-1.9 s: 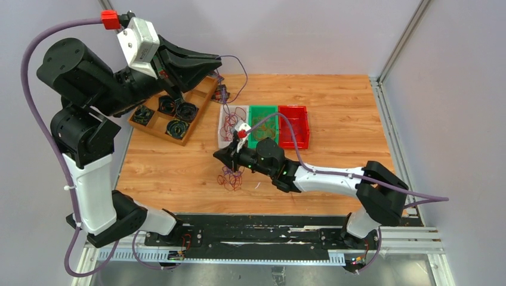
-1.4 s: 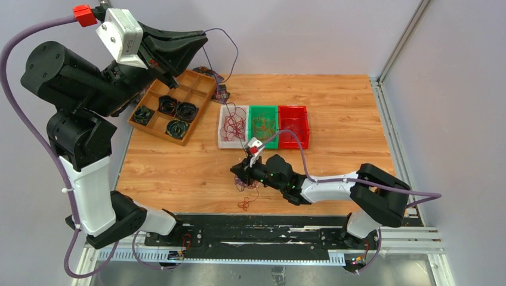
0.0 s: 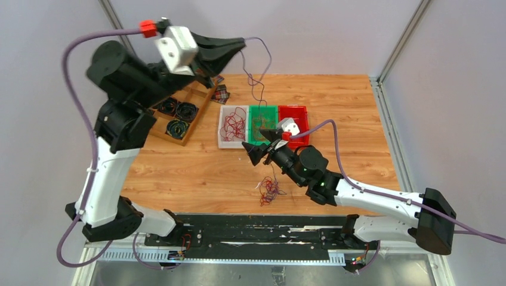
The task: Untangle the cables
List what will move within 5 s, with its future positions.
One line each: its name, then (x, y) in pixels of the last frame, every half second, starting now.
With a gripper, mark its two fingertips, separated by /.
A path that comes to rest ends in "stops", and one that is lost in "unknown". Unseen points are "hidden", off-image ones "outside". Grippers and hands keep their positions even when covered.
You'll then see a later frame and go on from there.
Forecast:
long purple cable: (258, 79) (285, 79) (291, 71) (299, 68) (303, 70) (303, 80) (302, 87) (302, 98) (300, 112) (296, 121) (293, 130)
robot's left gripper: (246, 42)/(246, 42) (287, 54)/(287, 54) (296, 40)/(296, 40) (304, 33)/(304, 33) (304, 19)/(304, 19) (309, 36)/(309, 36) (312, 39)/(312, 39) (314, 53)/(314, 53) (312, 72)/(312, 72) (304, 104)/(304, 104) (296, 118)/(296, 118)
robot's right gripper: (243, 142)/(258, 130) (286, 123)/(305, 121) (306, 122)/(325, 123) (307, 122)/(326, 123) (308, 121)/(327, 123) (315, 121)/(334, 124) (320, 123)/(338, 128) (323, 124)/(341, 129) (327, 125)/(344, 131) (332, 128)/(349, 135) (334, 129)/(351, 137)

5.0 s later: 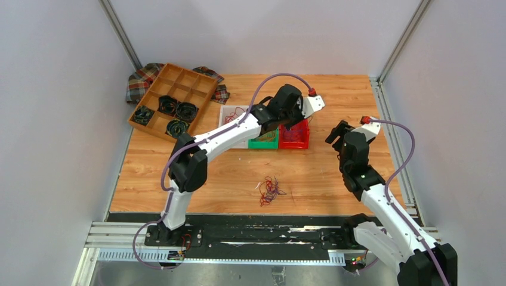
robot's left gripper: (297, 117)/(297, 117) (292, 128)/(292, 128) (291, 115)/(298, 132) (303, 99)/(309, 111) (297, 119)/(300, 126) (286, 106)/(293, 121) (306, 118)/(308, 126) (298, 117)/(298, 117) (295, 119)/(297, 123) (288, 101)/(295, 121) (263, 162)/(262, 180)
robot's right gripper: (334, 129)/(351, 136) (335, 131)/(351, 139) (332, 132)/(348, 140) (332, 130)/(346, 137) (331, 132)/(344, 138) (328, 132)/(342, 138) (332, 131)/(346, 137) (334, 133)/(345, 138) (334, 134)/(344, 139) (331, 133)/(345, 139) (324, 138)/(337, 143)

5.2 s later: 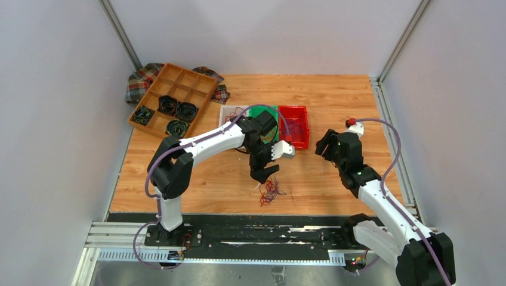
looped purple cable: (273, 189) (273, 189) (274, 190) (274, 191) (273, 190) (273, 190) (273, 190) (273, 190) (269, 178) (264, 171) (260, 174)
red cable: (268, 192) (268, 192) (269, 193) (269, 193) (268, 193) (268, 193) (268, 193) (268, 192) (269, 181) (268, 177) (265, 181)
robot's left gripper: (265, 167)/(265, 183) (279, 170)/(275, 185) (278, 178)/(276, 181) (275, 180)/(275, 180) (261, 145)/(261, 145) (254, 149)/(255, 152) (246, 142)/(250, 155) (241, 133)/(247, 154) (245, 137)/(249, 160) (258, 156)/(256, 173) (259, 159)/(259, 167)
robot's right gripper: (318, 143)/(331, 147) (319, 152)/(330, 156) (322, 153)/(332, 157) (323, 153)/(333, 156) (304, 148)/(316, 149) (276, 164)/(289, 160) (271, 180)/(280, 175) (270, 179)/(273, 177) (268, 158)/(268, 157) (260, 156)/(260, 155) (257, 156)/(257, 156)

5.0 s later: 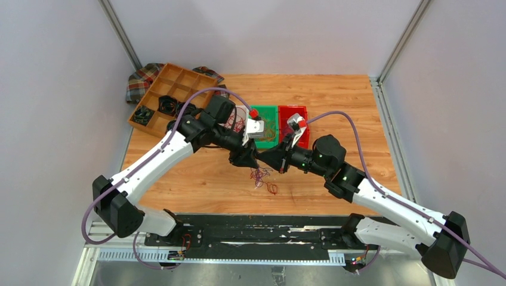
looped purple cable: (260, 174) (260, 173) (259, 172) (260, 160) (262, 151) (256, 159) (256, 160) (248, 158) (249, 153) (255, 145) (253, 149)
red cable: (265, 181) (262, 181) (259, 179) (256, 172) (264, 172) (256, 171) (252, 170) (246, 178) (251, 180) (257, 172) (249, 174)
robot's left gripper: (259, 159)/(259, 167) (258, 163)/(258, 163) (257, 160)/(257, 160) (256, 154)/(256, 154) (252, 141)/(252, 141) (250, 144)/(250, 144) (250, 146)/(250, 146) (252, 150)/(252, 150) (251, 136)/(251, 136) (251, 129)/(251, 129) (250, 136)/(250, 136)
robot's right gripper: (257, 156)/(257, 156) (262, 155)/(268, 148) (260, 164)/(269, 153) (261, 156)/(262, 155) (275, 163)/(278, 160) (260, 154)/(273, 142) (252, 148)/(265, 137) (245, 142)/(260, 132) (249, 157)/(263, 150) (263, 158)/(278, 152) (259, 151)/(273, 137)

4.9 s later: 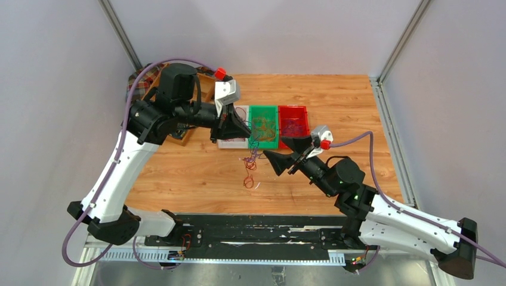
looped purple cable: (253, 148) (253, 154) (250, 142) (249, 139) (248, 131) (247, 121) (251, 125) (253, 140) (256, 145) (268, 135) (281, 130)
red cable: (249, 171) (250, 181) (251, 165) (249, 172) (258, 177) (270, 181) (272, 180) (265, 173) stops
robot's left gripper: (251, 135)/(251, 135) (250, 139)/(250, 139) (247, 133)/(247, 133) (247, 128)/(247, 128) (246, 123)/(246, 123) (240, 104)/(240, 104) (244, 111)/(244, 111) (249, 126)/(249, 126) (252, 130)/(252, 130) (269, 120)/(269, 120) (289, 106)/(289, 106)
robot's right gripper: (264, 150)/(278, 137) (249, 143)/(263, 131) (262, 153)/(275, 141) (247, 169)/(260, 156) (249, 156)/(250, 155) (278, 177)/(279, 177) (268, 175)/(279, 169) (264, 157)/(278, 146) (270, 137)/(275, 134) (294, 129)/(307, 127) (317, 139)/(336, 142)

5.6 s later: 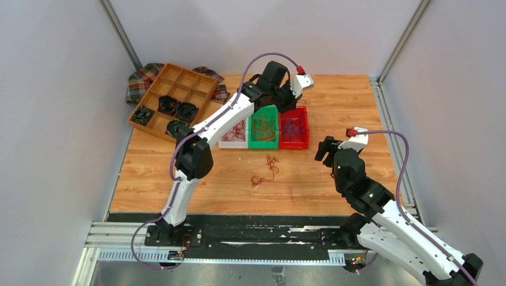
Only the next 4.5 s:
red cable: (265, 172) (265, 172) (265, 172) (265, 172) (265, 172) (261, 173) (253, 174) (241, 172) (238, 168) (235, 165)
robot's left gripper: (296, 109)/(296, 109) (294, 118)/(294, 118) (285, 114)/(290, 127) (260, 140)/(262, 156) (250, 170)/(254, 181) (258, 180)/(259, 182) (250, 169)/(250, 169) (246, 155)/(246, 155) (243, 148)/(243, 148) (239, 135)/(239, 135)
robot's right gripper: (321, 142)/(340, 146) (322, 142)/(340, 145) (323, 142)/(341, 145) (314, 130)/(332, 133) (306, 138)/(322, 140) (310, 143)/(324, 145) (291, 147)/(304, 146) (248, 170)/(256, 154) (235, 162)/(238, 155) (227, 168)/(228, 164)

